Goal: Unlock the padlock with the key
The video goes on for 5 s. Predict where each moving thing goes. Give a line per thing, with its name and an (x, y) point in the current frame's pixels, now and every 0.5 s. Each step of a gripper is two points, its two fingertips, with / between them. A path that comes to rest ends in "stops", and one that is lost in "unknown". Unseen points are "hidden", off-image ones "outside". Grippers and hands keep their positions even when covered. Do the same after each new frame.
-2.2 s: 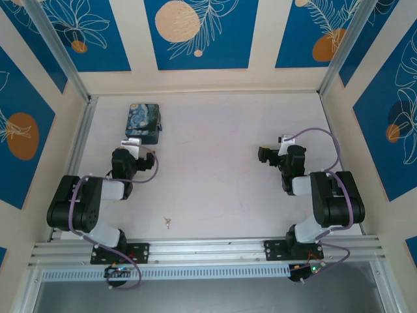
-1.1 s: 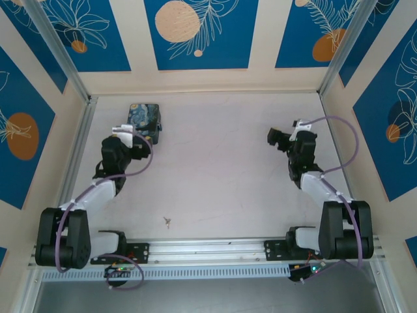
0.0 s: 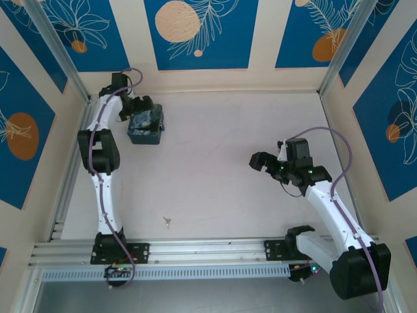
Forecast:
Starry Night tin box: (145, 124) (204, 146) (230, 158) (231, 159) (228, 159) (225, 158) (222, 157) stops
small blue padlock: (163, 128) (218, 156) (243, 170) (240, 173) (233, 174) (225, 175) (222, 174) (220, 173) hidden (220, 173) (220, 173)
robot's left gripper: (134, 116)/(152, 109) (195, 132)/(212, 129) (180, 134)/(199, 130) (201, 167)/(220, 161) (210, 165)/(228, 157) (202, 151)/(219, 141) (196, 148)/(213, 138) (157, 138)/(174, 127) (130, 146)/(144, 131) (124, 153)/(135, 136) (123, 154)/(134, 137)
robot's right gripper: (253, 162)/(272, 170) (249, 157)/(266, 167) (250, 129)/(266, 141) (245, 130)/(259, 141) (243, 136)/(255, 147) (234, 149)/(246, 160) (236, 146)/(250, 158) (214, 175)/(230, 178) (174, 210)/(189, 206) (166, 223)/(179, 218) (166, 223)/(177, 219)

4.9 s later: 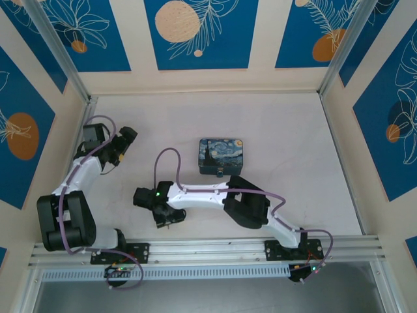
small silver keys on a ring: (167, 222) (169, 222) hidden hidden (227, 207) (227, 207) (227, 207) (226, 207) (226, 207) (226, 205) (231, 185)
robot's left gripper: (123, 153)/(135, 136) (124, 155)/(135, 137) (134, 161)/(146, 145) (166, 182)/(182, 171) (180, 182)/(196, 173) (182, 184)/(199, 175) (183, 184)/(201, 175) (185, 183)/(202, 174) (185, 183)/(202, 174) (189, 183)/(205, 174) (208, 181)/(219, 168)
robot's right gripper: (165, 223)/(176, 219) (171, 221)/(172, 220) (189, 212)/(189, 212) (211, 200)/(211, 200) (220, 202)/(233, 202) (224, 203)/(235, 204) (228, 203)/(238, 206) (227, 204)/(234, 206) (229, 205)/(230, 205) (229, 194)/(229, 194) (232, 181)/(232, 182)

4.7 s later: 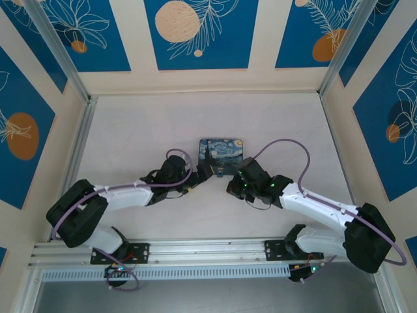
small silver keys on a ring: hidden (231, 185) (231, 209) (230, 209) (230, 209) (230, 209) (229, 209) (229, 202) (231, 184) (233, 166) (232, 158)
robot's left gripper: (197, 183)/(212, 173) (206, 182)/(218, 168) (199, 182)/(212, 169) (198, 183)/(212, 170) (197, 182)/(211, 170) (197, 182)/(211, 169) (193, 178)/(207, 166) (191, 178)/(205, 166) (204, 176)/(217, 164) (225, 162)/(228, 154) (229, 161)/(231, 155)
robot's right gripper: (230, 188)/(230, 188) (231, 183)/(232, 183) (230, 205)/(239, 210) (230, 204)/(240, 208) (228, 203)/(237, 206) (229, 205)/(237, 209) (229, 206)/(233, 208) (230, 206)/(231, 207) (238, 173)/(239, 173) (237, 159)/(237, 160) (235, 156)/(236, 157)

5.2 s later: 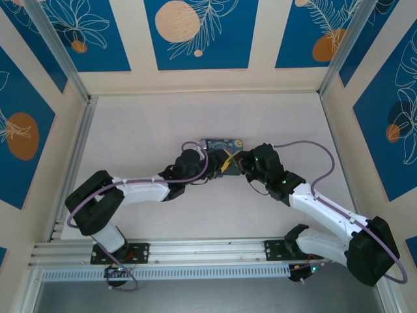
small silver keys on a ring: (232, 158) (233, 158) (224, 152) (225, 154) (225, 152) (225, 149) (226, 150) (228, 151) stops
robot's left gripper: (230, 160)/(231, 156) (231, 159)/(231, 159) (223, 150)/(223, 150) (221, 151)/(221, 151) (222, 150)/(222, 150) (223, 145)/(223, 145) (224, 146)/(224, 146) (226, 149)/(226, 149) stops
robot's right gripper: (235, 156)/(235, 157) (235, 156)/(236, 158) (253, 148)/(258, 157) (237, 148)/(240, 150) (232, 144)/(235, 146) (226, 144)/(228, 147) (229, 145)/(229, 146) (230, 147)/(230, 148) (230, 148)/(230, 149) stops

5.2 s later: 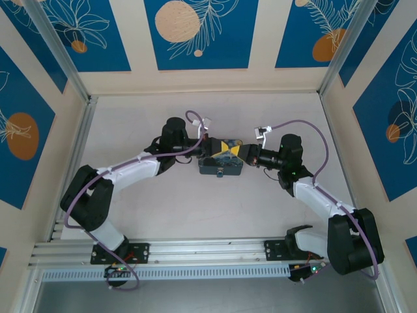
Starry Night tin box: (221, 156) (221, 156) (221, 156) (221, 156) (222, 155) (223, 154) (224, 152) (225, 150) stops
small silver keys on a ring: (230, 153) (237, 155) (238, 156) (237, 156) stops
robot's left gripper: (228, 149)/(228, 149) (204, 154)/(217, 149) (206, 181)/(226, 184) (207, 178)/(226, 184) (212, 176)/(231, 181) (218, 173)/(236, 177) (219, 170)/(237, 174) (213, 167)/(232, 172) (226, 168)/(242, 172) (228, 169)/(241, 170) (228, 168)/(238, 165)
robot's right gripper: (232, 150)/(232, 150) (239, 153)/(239, 153) (240, 154)/(240, 154) (238, 152)/(238, 152) stops

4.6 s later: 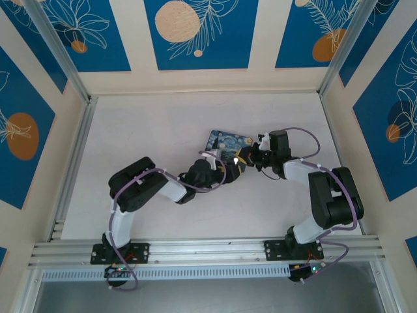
Starry Night tin box: (228, 151) (227, 150) (227, 150) (227, 150) (227, 150) (222, 152) (213, 156) (211, 157) (213, 157) (214, 155) (214, 154)
small silver keys on a ring: (235, 158) (235, 158) (234, 159) (234, 159) (234, 159) (233, 165) (232, 176) (232, 181) stops
robot's left gripper: (228, 169)/(240, 169) (228, 168)/(238, 165) (229, 169)/(234, 167) (228, 169)/(232, 168) (228, 169)/(229, 168) (225, 169)/(226, 168) (205, 174)/(206, 174) (215, 174)/(215, 174) (220, 174)/(220, 173) (218, 171)/(219, 171) (219, 170)/(219, 169)
robot's right gripper: (237, 155)/(237, 155) (236, 154)/(236, 155) (236, 154)/(236, 155) (236, 154)/(236, 155) (236, 154)/(236, 155) (238, 143)/(238, 144) (233, 167)/(233, 167) (233, 184)/(233, 184) stops

